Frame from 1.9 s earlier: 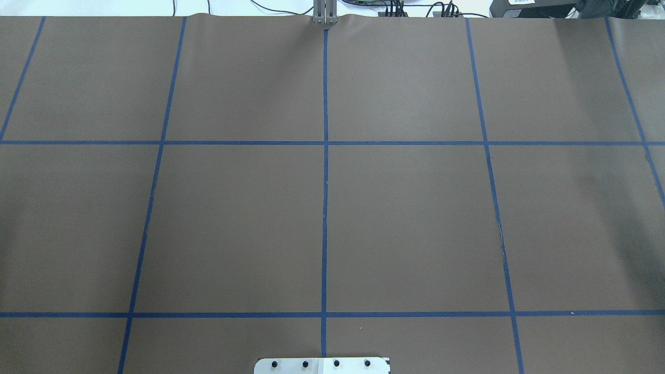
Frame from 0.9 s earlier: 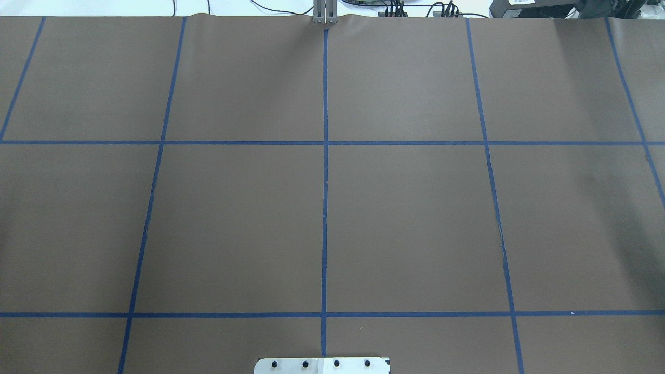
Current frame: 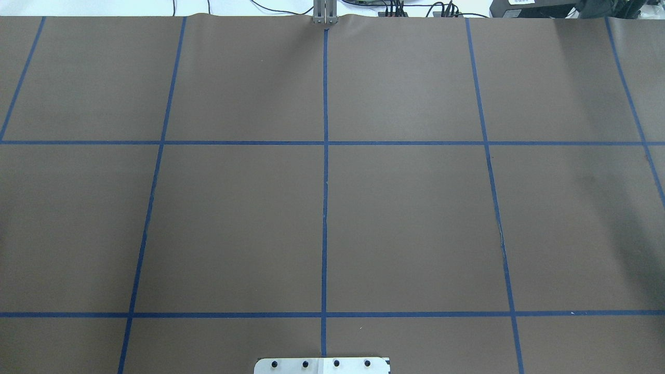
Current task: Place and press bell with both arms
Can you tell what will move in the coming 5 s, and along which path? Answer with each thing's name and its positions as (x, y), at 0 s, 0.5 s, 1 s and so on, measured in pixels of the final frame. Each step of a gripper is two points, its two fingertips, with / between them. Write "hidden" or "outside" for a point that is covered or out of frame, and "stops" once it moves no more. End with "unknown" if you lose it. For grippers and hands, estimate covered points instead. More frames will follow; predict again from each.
light blue bell: hidden hidden hidden hidden hidden (56, 242) (187, 211) (289, 197) (321, 202) (327, 201) (326, 198)
robot's left gripper: outside outside outside outside outside (26, 245)/(53, 246) (176, 209)/(204, 208) (274, 195)/(302, 196) (310, 201)/(336, 202) (315, 201)/(341, 201) (312, 196)/(338, 196)
robot's right gripper: outside outside outside outside outside outside outside (660, 153)/outside (652, 144)/outside stops

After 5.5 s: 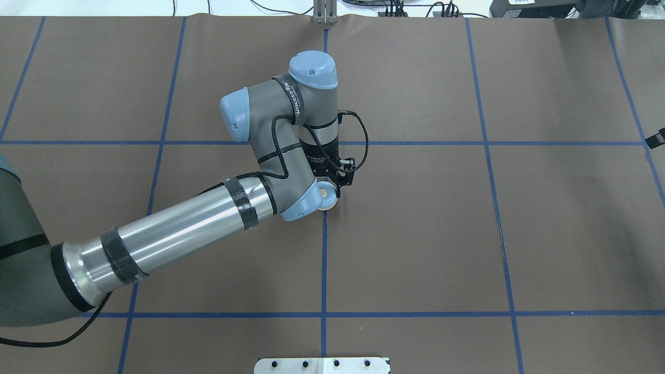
robot's left gripper: (309, 195)/(336, 195) (302, 179)/(340, 177) (273, 153)/(312, 148) (186, 149)/(224, 145) (124, 156)/(162, 155) (112, 159)/(150, 158) (110, 158)/(149, 157) (110, 157)/(149, 156) (110, 157)/(150, 156) (100, 153)/(139, 153) (17, 145)/(55, 153)
robot's right gripper: (646, 145)/outside (630, 139)/(660, 128) (547, 116)/(582, 113) (421, 140)/(460, 142) (333, 168)/(368, 173) (323, 182)/(326, 182) (324, 188)/(324, 188) (323, 194)/(323, 194) (322, 194)/(322, 194) (382, 171)/(382, 171) (513, 148)/(513, 148)

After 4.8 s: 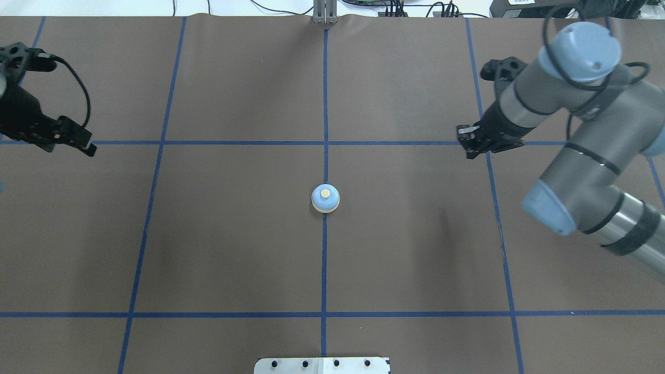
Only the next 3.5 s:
robot's left gripper: (53, 147)/(91, 152) outside outside outside outside outside outside outside
robot's right gripper: (468, 156)/(468, 156) (601, 138)/(602, 138) outside outside outside outside outside outside

